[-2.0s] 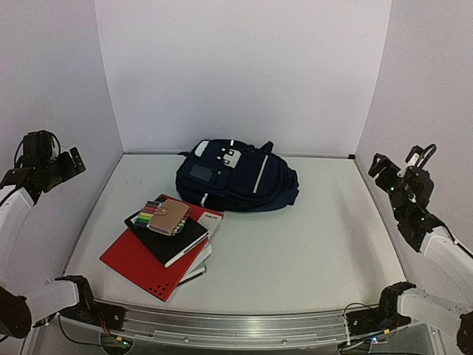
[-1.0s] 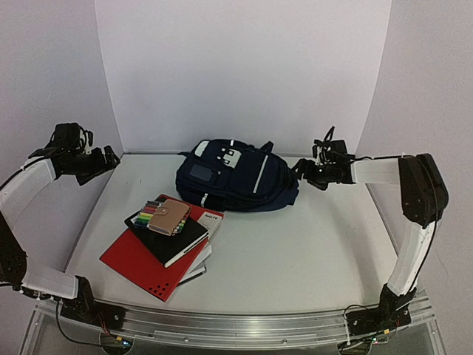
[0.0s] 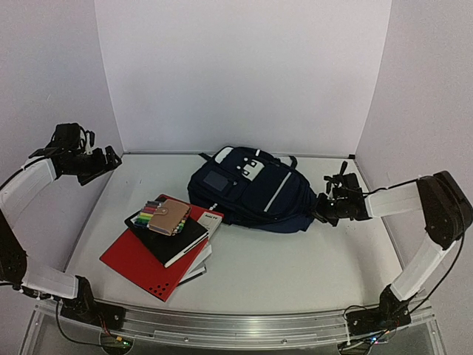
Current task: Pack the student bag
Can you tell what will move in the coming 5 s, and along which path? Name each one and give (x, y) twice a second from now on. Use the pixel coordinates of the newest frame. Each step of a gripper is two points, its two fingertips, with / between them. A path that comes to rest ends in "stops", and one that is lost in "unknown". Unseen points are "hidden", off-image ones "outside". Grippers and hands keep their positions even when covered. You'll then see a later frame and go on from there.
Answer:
navy blue backpack: (252, 191) (256, 197) (256, 197) (256, 197) (260, 201) (259, 210) (259, 218) (259, 218) (259, 218) (270, 217) (270, 217)
left gripper: (121, 163)/(111, 146) (124, 165)/(113, 148) (129, 169)/(117, 152) (132, 169)/(119, 152) (137, 170)/(126, 152) (140, 170)/(128, 152) (143, 170)/(130, 153) (146, 171)/(134, 154) (148, 172)/(134, 155) stops
right gripper: (310, 211)/(311, 208) (311, 207)/(315, 200) (305, 184)/(313, 170) (307, 188)/(310, 181) (314, 196)/(316, 193) (307, 196)/(312, 186) (300, 197)/(308, 181) (297, 204)/(303, 189) (293, 197)/(297, 185) (306, 196)/(307, 192) (305, 207)/(306, 203)

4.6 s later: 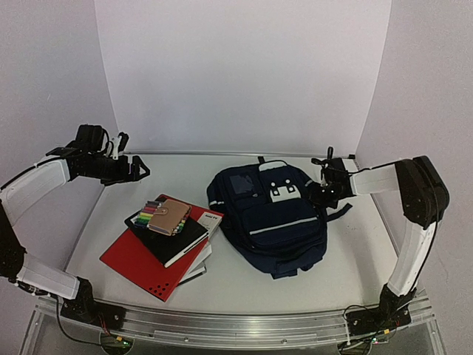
left gripper: (150, 173)/(137, 155) (151, 173)/(138, 156) (152, 174)/(139, 156) (152, 174)/(140, 156) (154, 175)/(141, 157) (155, 175)/(143, 157) (159, 177)/(146, 159) (162, 178)/(150, 161) (182, 182)/(170, 164) (208, 186)/(196, 167) (233, 190)/(222, 170)
right gripper: (307, 196)/(308, 192) (305, 209)/(306, 205) (304, 221)/(304, 217) (302, 234)/(302, 229) (295, 226)/(299, 216) (287, 219)/(296, 202) (291, 227)/(298, 211) (296, 236)/(300, 222) (293, 230)/(296, 219) (287, 220)/(290, 212) (282, 209)/(283, 204)

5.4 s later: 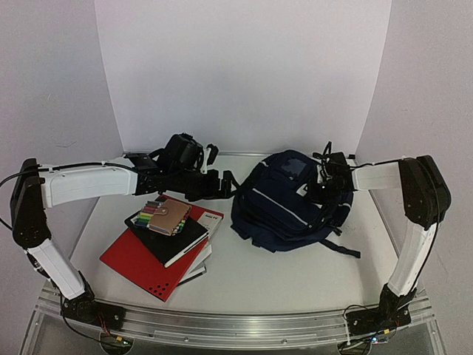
left gripper: (241, 191)/(230, 171) (249, 195)/(240, 175) (249, 180)/(239, 162) (252, 184)/(243, 166) (254, 189)/(247, 173) (249, 193)/(246, 185) (247, 195)/(245, 190) (246, 195)/(245, 192) stops
right gripper: (304, 197)/(305, 193) (309, 198)/(310, 194) (298, 206)/(306, 190) (293, 217)/(300, 201) (289, 224)/(295, 210) (284, 222)/(290, 209) (280, 222)/(286, 210) (276, 223)/(281, 212) (274, 223)/(278, 214) (272, 220)/(274, 214) (277, 217)/(278, 214)

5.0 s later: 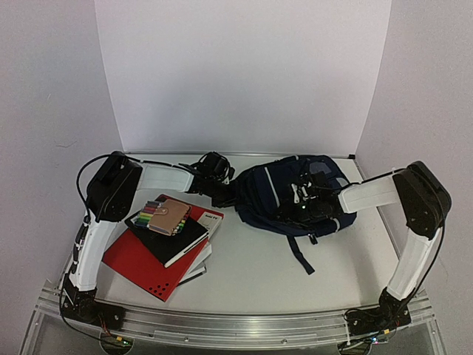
navy blue backpack: (296, 197) (297, 195) (305, 197) (311, 206) (304, 209) (300, 208) (299, 207) stops
left gripper: (247, 197)/(246, 194) (248, 197)/(247, 194) (259, 206)/(258, 203) (262, 211)/(261, 208) (251, 205)/(250, 202) (246, 202)/(245, 200) stops
right gripper: (276, 217)/(278, 214) (280, 217)/(281, 213) (278, 213)/(280, 209) (277, 205)/(280, 198) (285, 212)/(292, 196) (280, 229)/(285, 216) (278, 229)/(282, 218) (276, 229)/(280, 219) (273, 227)/(277, 219) (269, 225)/(272, 219) (266, 225)/(269, 216)

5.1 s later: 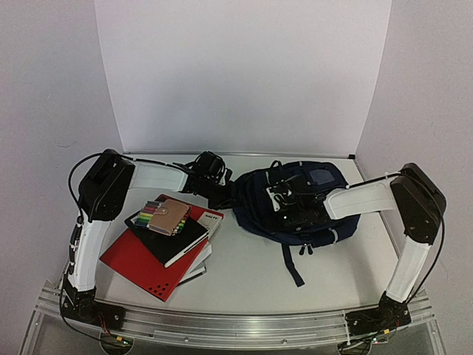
left gripper: (244, 201)/(243, 198) (244, 201)/(243, 198) (244, 201)/(243, 198) (244, 201)/(243, 198) (243, 200)/(243, 197) (246, 202)/(245, 199) (249, 199)/(249, 196) (249, 184)/(249, 181) (247, 183)/(247, 180) stops
right gripper: (265, 225)/(268, 215) (265, 223)/(271, 211) (266, 225)/(270, 216) (266, 226)/(268, 221) (264, 224)/(266, 221) (264, 222)/(266, 218) (267, 219)/(270, 213) (275, 215)/(279, 204) (274, 220)/(280, 211) (273, 220)/(278, 213) (272, 221)/(275, 216)

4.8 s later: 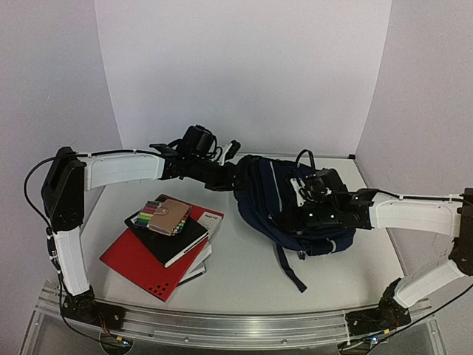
navy blue backpack: (295, 206) (293, 206) (290, 205) (289, 205) (291, 208) (297, 214) (306, 223) (315, 232) (318, 237) (316, 240) (314, 240)
left gripper: (245, 183)/(245, 180) (245, 182)/(245, 179) (243, 181)/(243, 178) (242, 180)/(242, 177) (244, 184)/(244, 181) (249, 195)/(249, 192) (256, 212)/(256, 209) (263, 229)/(263, 226) (264, 237)/(264, 234) (259, 235)/(259, 232) (256, 231)/(256, 228)
right gripper: (271, 220)/(275, 214) (272, 223)/(275, 217) (268, 223)/(270, 218) (265, 222)/(267, 217) (266, 218)/(268, 213) (267, 215)/(269, 210) (269, 212)/(271, 208) (272, 210)/(274, 206) (270, 200)/(276, 193) (264, 183)/(277, 172) (268, 202)/(276, 188)

